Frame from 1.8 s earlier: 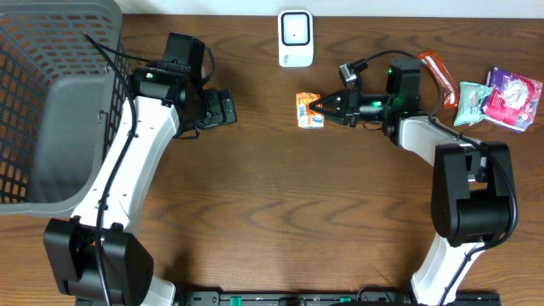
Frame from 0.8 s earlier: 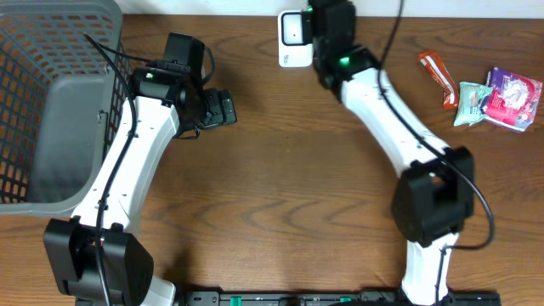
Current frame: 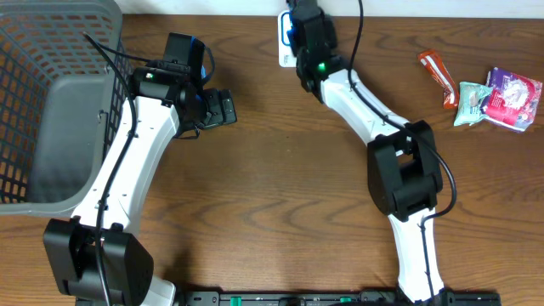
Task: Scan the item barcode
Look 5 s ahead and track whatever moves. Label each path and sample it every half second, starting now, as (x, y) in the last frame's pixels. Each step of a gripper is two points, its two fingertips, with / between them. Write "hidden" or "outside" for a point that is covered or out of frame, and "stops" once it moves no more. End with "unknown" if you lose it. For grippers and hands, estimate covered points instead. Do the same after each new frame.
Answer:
robot's right gripper: (314, 19)/(314, 19) (439, 50)/(439, 50) (439, 76)/(483, 75) (477, 68)/(536, 88) (431, 162)/(492, 172) (409, 209)/(464, 217) (408, 210)/(462, 216) (418, 224)/(474, 226) (417, 233)/(472, 227) (401, 213)/(453, 204) (398, 213)/(451, 202)

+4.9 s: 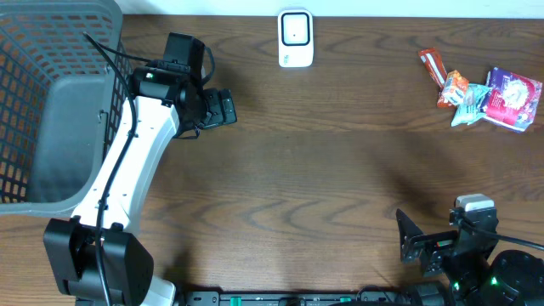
robot's right gripper: (399, 213)/(451, 202) (399, 212)/(452, 199) (402, 200)/(456, 190) (393, 178)/(444, 169) (396, 168)/(444, 164) (383, 179)/(430, 171) (386, 178)/(433, 171) (391, 175)/(437, 173) stops

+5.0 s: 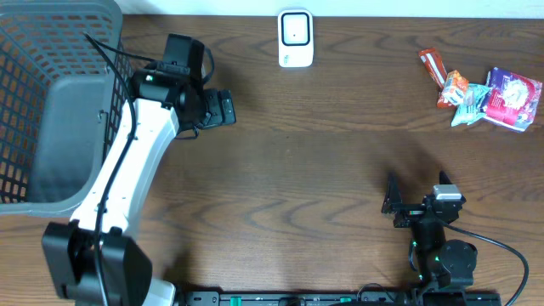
robot's left gripper: (188, 120)/(230, 113) (195, 128)/(235, 140) (179, 161)/(222, 179) (152, 171)/(198, 179) (144, 173)/(188, 173) (135, 175)/(179, 172) stops

